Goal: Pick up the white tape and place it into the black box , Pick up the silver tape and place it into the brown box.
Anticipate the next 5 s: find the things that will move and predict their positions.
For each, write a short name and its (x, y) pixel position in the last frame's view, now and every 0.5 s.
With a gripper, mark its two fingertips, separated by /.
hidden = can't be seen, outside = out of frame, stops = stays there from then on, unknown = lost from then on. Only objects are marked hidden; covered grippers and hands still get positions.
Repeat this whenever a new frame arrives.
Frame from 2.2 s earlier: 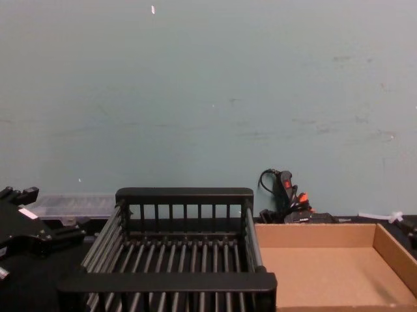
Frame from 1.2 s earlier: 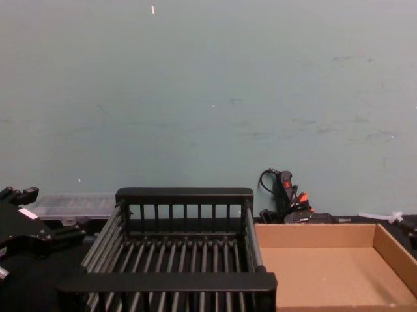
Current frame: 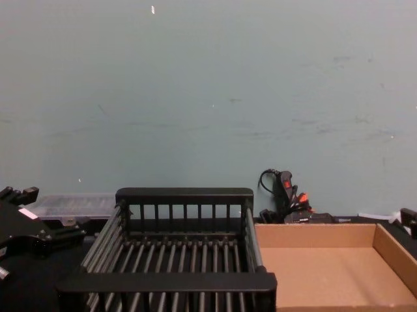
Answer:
right gripper: (403, 216)/(416, 195) (401, 235)/(416, 214) (401, 274)/(416, 251) (404, 300)/(416, 276) outside outside outside outside outside outside outside

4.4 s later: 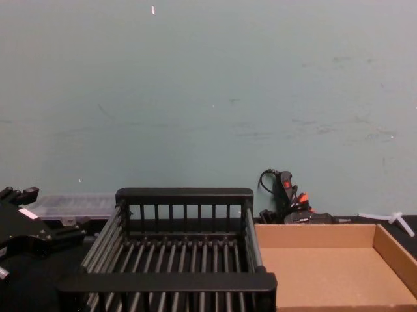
silver tape roll: hidden hidden hidden (404, 291) (396, 246) (372, 236) (342, 244) (338, 249) (337, 270) stops
right gripper: outside outside outside outside (404, 229)/(412, 223) (379, 220)/(388, 214) (348, 230)/(354, 224) (344, 235)/(354, 228) (334, 238)/(362, 223) (332, 238)/(368, 221) (331, 238)/(374, 218)

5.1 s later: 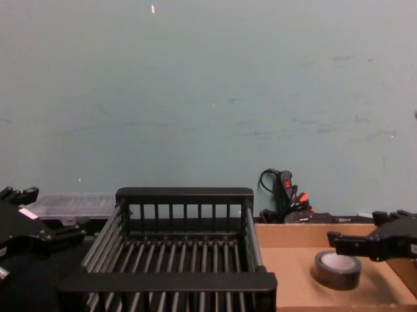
right gripper: (330, 239)/(375, 218) (333, 255)/(380, 233) (325, 293)/(373, 266) outside outside outside outside outside outside outside outside

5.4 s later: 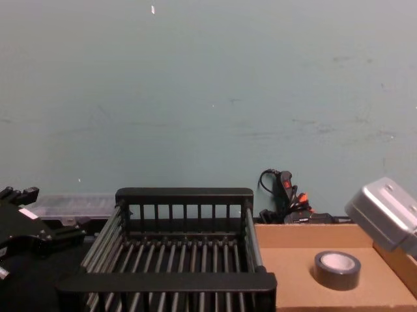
white tape roll: hidden hidden hidden hidden (275, 309) (276, 286) (268, 239) (236, 234) (204, 229) (185, 233) (187, 251)
right gripper: outside outside outside outside (299, 304)/(308, 302) (291, 260)/(299, 251) (280, 214)/(287, 206) (249, 211)/(255, 205) (218, 208)/(223, 203) (197, 210)/(206, 203) (194, 219)/(210, 205)

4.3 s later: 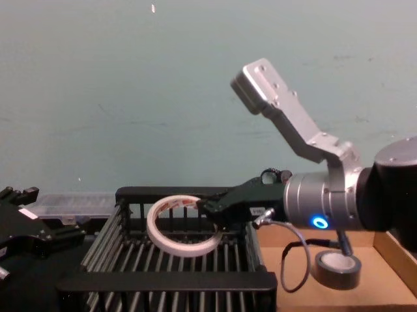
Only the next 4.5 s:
white tape roll: (184, 226) (186, 244) (187, 262) (188, 273) stops
right gripper: (199, 207)/(204, 202) (195, 215)/(208, 204) (192, 224)/(212, 206) (191, 225)/(219, 202) (194, 215)/(232, 188) (242, 196)/(284, 167) (313, 199)/(361, 169) (355, 235)/(406, 201) (362, 251)/(412, 216) (361, 251)/(411, 216)

